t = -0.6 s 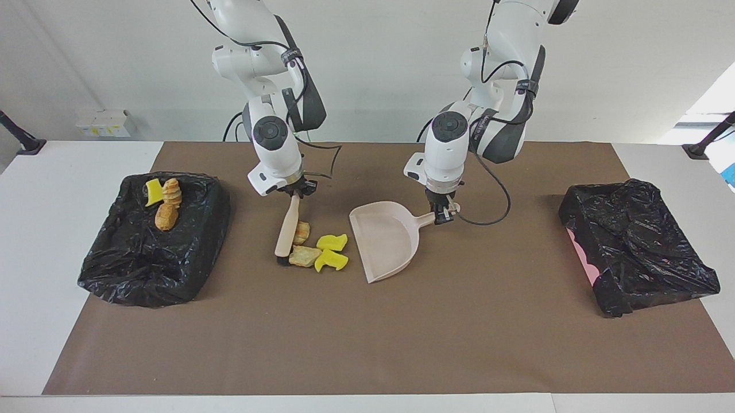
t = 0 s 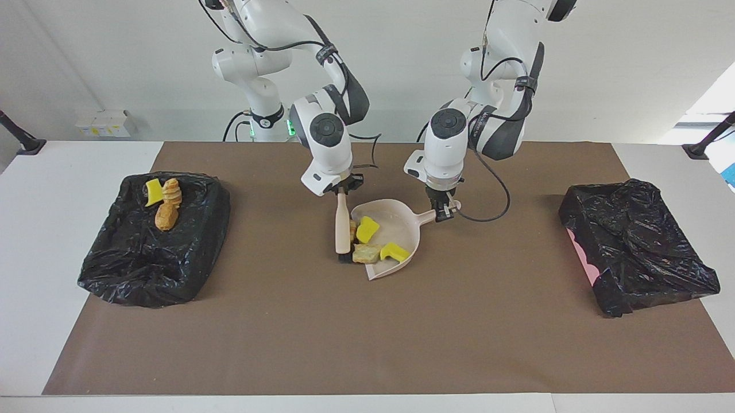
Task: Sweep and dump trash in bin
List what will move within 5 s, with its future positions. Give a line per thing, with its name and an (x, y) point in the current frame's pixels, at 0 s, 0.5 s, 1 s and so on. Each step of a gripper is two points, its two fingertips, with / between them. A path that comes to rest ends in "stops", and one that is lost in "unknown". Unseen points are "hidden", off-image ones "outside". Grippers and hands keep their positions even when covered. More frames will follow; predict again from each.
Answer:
beige hand brush: (342, 226) (355, 214) (364, 202) (369, 188) (390, 175) stops
pale pink dustpan: (388, 235) (394, 236) (409, 235) (454, 232) (534, 223) (608, 215) (665, 214) (687, 211) (696, 207) (698, 197) (652, 195)
small striped croissant: (351, 231) (375, 226) (403, 221) (449, 217) (522, 208) (590, 201) (640, 201) (655, 200) (646, 221) (632, 248) (632, 248)
pale bread piece: (365, 254) (381, 254) (404, 254) (451, 250) (536, 241) (617, 232) (674, 231) (686, 231) (656, 224) (623, 214) hidden
yellow sponge piece: (367, 228) (390, 228) (418, 226) (467, 221) (544, 212) (616, 202) (669, 199) (685, 197) (667, 202) (646, 210) hidden
yellow sponge piece: (394, 252) (403, 248) (422, 244) (471, 241) (554, 232) (633, 220) (689, 214) (703, 213) (682, 222) (653, 235) (647, 235)
robot's left gripper: (435, 212)/(439, 221) (436, 213)/(440, 221) (451, 217)/(454, 226) (509, 212)/(512, 222) (591, 202)/(597, 211) (664, 181)/(674, 190) (732, 175)/outside outside outside outside (721, 135)/(734, 144)
robot's right gripper: (338, 193)/(346, 192) (360, 183)/(368, 181) (349, 170)/(357, 169) (357, 157)/(365, 156) (385, 145)/(392, 144) (391, 152)/(398, 152) (387, 152)/(409, 152) (361, 143)/(393, 141) (328, 144)/(363, 138) (288, 152)/(326, 145) (247, 158)/(287, 151)

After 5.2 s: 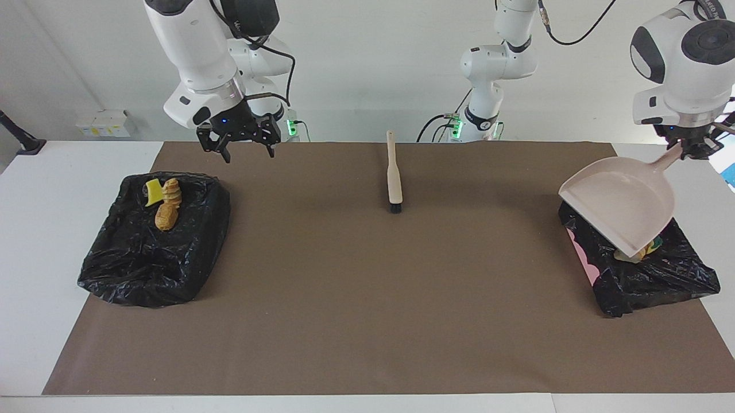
pale pink dustpan: (621, 202) (550, 229) (490, 260) (439, 278) (423, 283) (403, 285) (398, 281) stops
robot's left gripper: (676, 147)/(688, 155) (578, 174)/(591, 179) (502, 201)/(514, 204) (437, 222)/(448, 223) (416, 230)/(427, 231) (398, 232)/(408, 232) (393, 229)/(403, 230) (391, 224)/(419, 224) (435, 217)/(470, 217) (510, 182)/(550, 185) (555, 143)/(599, 146)
robot's right gripper: (231, 160)/(271, 155) (180, 160)/(220, 161) (154, 157)/(194, 159) (157, 154)/(197, 155) (158, 155)/(199, 156) stops

